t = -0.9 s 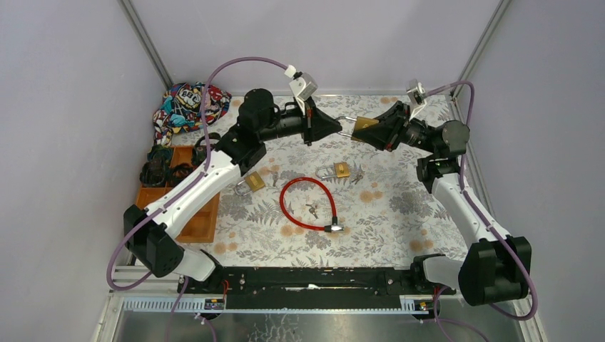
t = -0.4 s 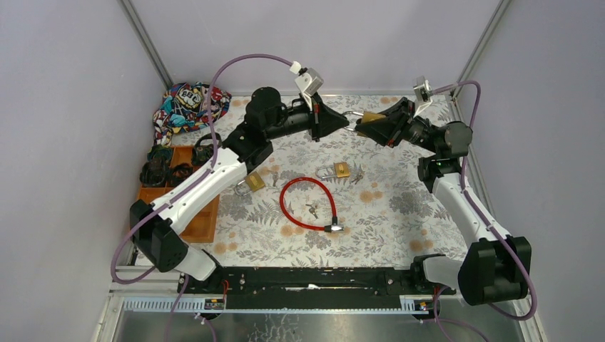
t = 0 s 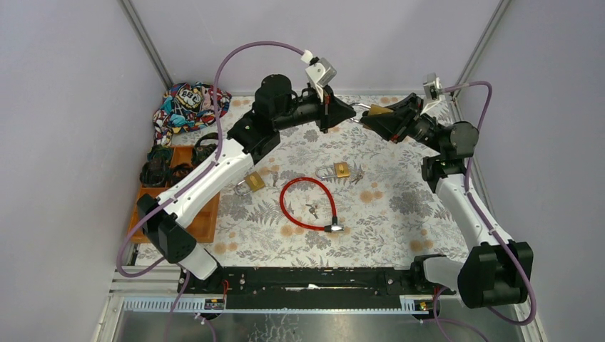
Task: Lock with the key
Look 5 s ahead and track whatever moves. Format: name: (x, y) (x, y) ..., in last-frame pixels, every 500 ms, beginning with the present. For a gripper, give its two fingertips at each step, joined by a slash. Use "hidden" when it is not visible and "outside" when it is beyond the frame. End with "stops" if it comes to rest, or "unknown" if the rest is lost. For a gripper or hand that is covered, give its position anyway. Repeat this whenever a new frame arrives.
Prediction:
large brass padlock: (372, 114) (376, 104) (379, 113) (359, 126) (343, 132) (344, 137) (345, 138) (340, 133) (305, 118) (270, 192) (249, 242)
small silver keys: hidden hidden hidden (371, 141) (364, 145) (366, 145) (367, 147) (366, 152) (358, 162) (311, 205) (274, 233)
robot's left gripper: (359, 115)/(359, 115) (362, 106)/(362, 106) (363, 114)/(363, 114) (349, 123)/(349, 123) (325, 127)/(325, 127) (326, 132)/(326, 132) (328, 134)/(328, 134) (328, 133)/(328, 133) (289, 106)/(289, 106) (261, 203)/(261, 203) (244, 232)/(244, 232)
robot's right gripper: (358, 117)/(360, 113) (360, 107)/(361, 103) (363, 115)/(364, 111) (363, 141)/(365, 120) (366, 158)/(370, 135) (363, 147)/(367, 130) (360, 148)/(362, 136) (361, 145)/(362, 141) (364, 149)/(366, 145) (300, 201)/(301, 198) (267, 230)/(269, 229)

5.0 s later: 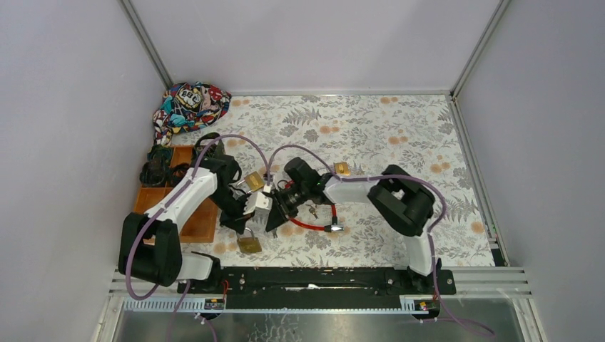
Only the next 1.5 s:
robot's left gripper: (244, 232)/(244, 232) (247, 216)/(246, 231) (249, 171)/(260, 194) (208, 165)/(233, 162)
robot's right gripper: (267, 229)/(270, 228) (264, 231)/(271, 229) (275, 190)/(292, 179) (392, 145)/(419, 151)

